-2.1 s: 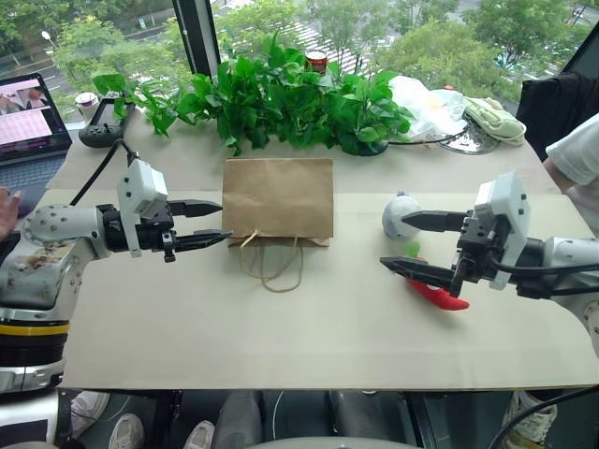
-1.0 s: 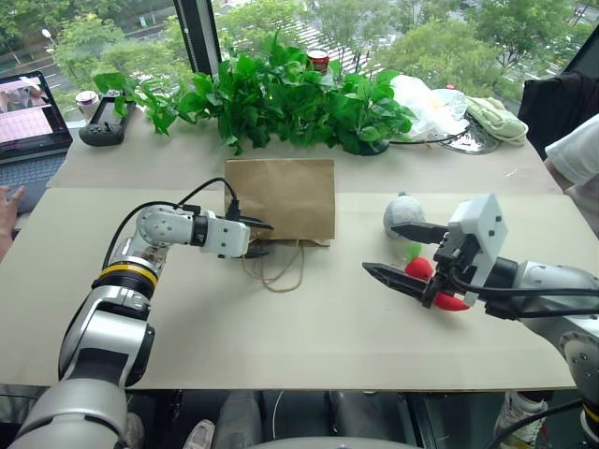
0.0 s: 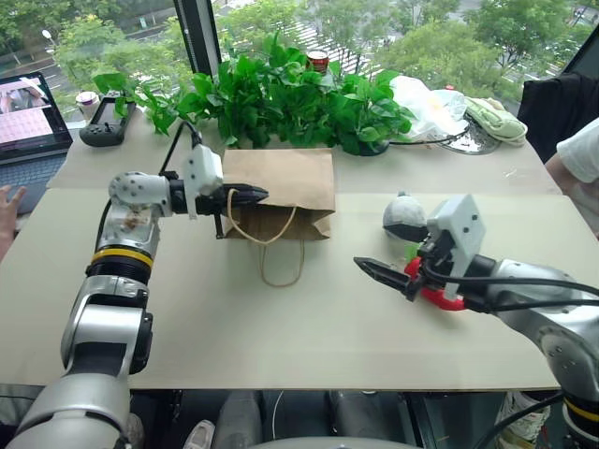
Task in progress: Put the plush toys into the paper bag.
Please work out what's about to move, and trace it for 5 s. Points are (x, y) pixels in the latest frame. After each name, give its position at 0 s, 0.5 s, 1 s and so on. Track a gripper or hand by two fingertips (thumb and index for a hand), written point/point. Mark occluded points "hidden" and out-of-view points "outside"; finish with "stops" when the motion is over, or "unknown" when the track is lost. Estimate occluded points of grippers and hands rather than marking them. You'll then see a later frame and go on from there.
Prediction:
grey round plush toy: (403, 217) (403, 217) (403, 217) (403, 217) (403, 217) (403, 217) (403, 217) (403, 217) hidden (408, 211) (407, 200)
left gripper: (269, 193)/(268, 195) (269, 183)/(269, 186) (273, 180)/(272, 183) (274, 181)/(273, 184) (276, 182)/(275, 184) (277, 182)/(276, 185) (275, 167)/(274, 170) stops
right gripper: (383, 227)/(353, 259) (399, 210)/(371, 230) (411, 196)/(389, 206) (390, 192)/(368, 197) (343, 204)/(330, 209) (297, 215)/(292, 221) (296, 230)/(292, 235) (306, 228)/(302, 233) (357, 208)/(349, 213) (410, 200)/(387, 215) (412, 192)/(393, 206)

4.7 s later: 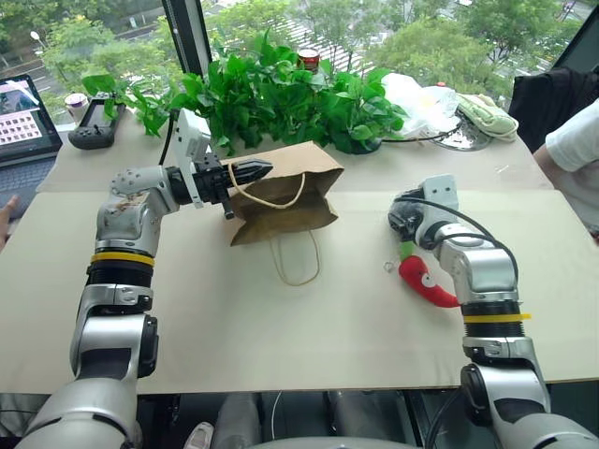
brown paper bag: (284, 194) (284, 194) (289, 194) (292, 194) (295, 193) (297, 194) stops
grey round plush toy: (409, 211) (405, 193) (344, 205) (312, 204) (311, 195) stops
red chili plush toy: (431, 283) (431, 283) (431, 283) (431, 283) (431, 283) (431, 283) (431, 283) (433, 283) (364, 249) (311, 226) (294, 214)
left gripper: (272, 165)/(272, 167) (273, 165)/(273, 167) (276, 158)/(276, 162) (278, 154)/(279, 158) (281, 154)/(282, 158) (282, 157)/(282, 160) (283, 159)/(283, 162) (283, 159)/(284, 163) (281, 158)/(281, 162) (284, 159)/(284, 163) (286, 160)/(287, 164)
right gripper: (413, 201)/(390, 216) (412, 185)/(395, 199) (353, 195)/(335, 212) (319, 191)/(303, 210) (314, 185)/(300, 202) (369, 215)/(345, 234) (428, 265)/(405, 285) (439, 286)/(429, 300) (371, 264)/(364, 274) (316, 237)/(311, 247) (301, 212)/(293, 230)
human hand: (16, 196)/(0, 197) (20, 192)/(1, 193) (19, 190)/(0, 192) (17, 188)/(0, 192) (16, 189)/(0, 192) (20, 189)/(2, 189) (25, 187)/(4, 187) (31, 186)/(9, 187) stops

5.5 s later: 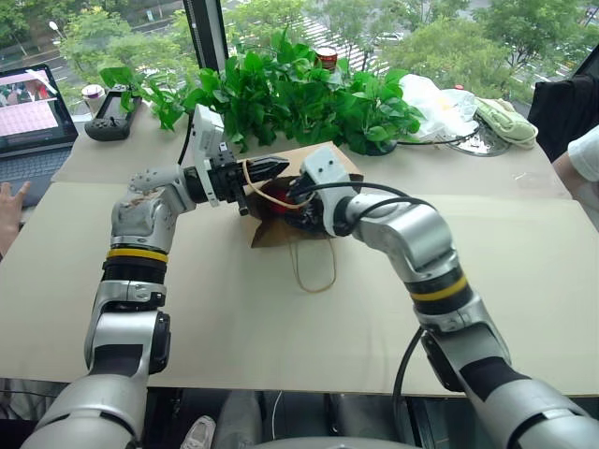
red chili plush toy: (285, 203) (285, 204) (284, 205) (287, 202) (298, 200) (304, 203) (304, 207) (303, 211) (308, 212) hidden hidden
left gripper: (288, 161)/(289, 165) (288, 161)/(289, 165) (288, 161)/(289, 165) (292, 160)/(292, 164) (302, 150)/(303, 154) (290, 149)/(294, 153) (261, 157)/(270, 161) (231, 166)/(246, 169) (230, 199)/(247, 210) (247, 215)/(265, 234) (262, 224)/(284, 248)
right gripper: (294, 186)/(283, 216) (296, 215)/(288, 242) (295, 248)/(285, 273) (305, 243)/(302, 251) (323, 205)/(320, 209) (335, 181)/(329, 189) (346, 176)/(334, 192) (357, 171)/(340, 194) (337, 215)/(334, 221) (316, 213)/(313, 217) (297, 210)/(294, 213)
human hand: (29, 182)/(7, 182) (29, 184)/(7, 183) (30, 186)/(8, 184) (30, 183)/(8, 183) (28, 184)/(6, 184) (27, 185)/(4, 184) (24, 185)/(2, 185) (22, 186)/(0, 185) (54, 172)/(39, 163) (46, 177)/(28, 172) (40, 181)/(19, 179)

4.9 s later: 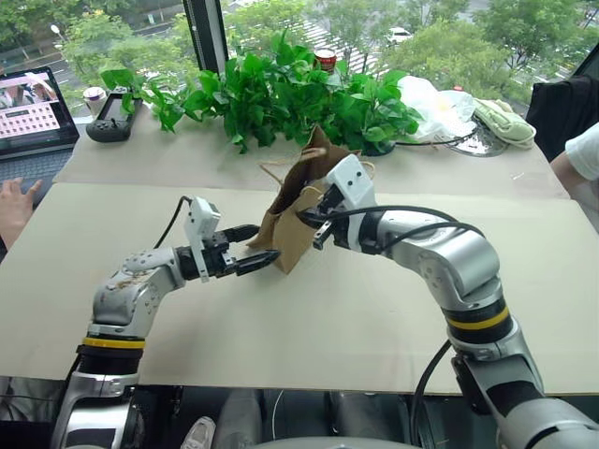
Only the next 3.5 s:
brown paper bag: (303, 201) (305, 201) (306, 199) (301, 194) (294, 221) (297, 272) (307, 273) (311, 272)
left gripper: (260, 228)/(280, 253) (270, 216)/(291, 235) (278, 216)/(288, 224) (276, 212)/(279, 215) (261, 227)/(263, 230) (258, 260)/(260, 265) (269, 263)/(270, 267) (261, 251)/(268, 269)
right gripper: (299, 211)/(296, 214) (294, 208)/(291, 211) (294, 208)/(291, 211) (322, 224)/(320, 227) (379, 248)/(378, 251) (405, 253)/(404, 256) stops
human hand: (40, 181)/(20, 179) (37, 181)/(17, 178) (24, 176)/(9, 172) (16, 176)/(7, 171) (34, 190)/(22, 182) (40, 190)/(27, 184) (38, 189)/(25, 184) outside

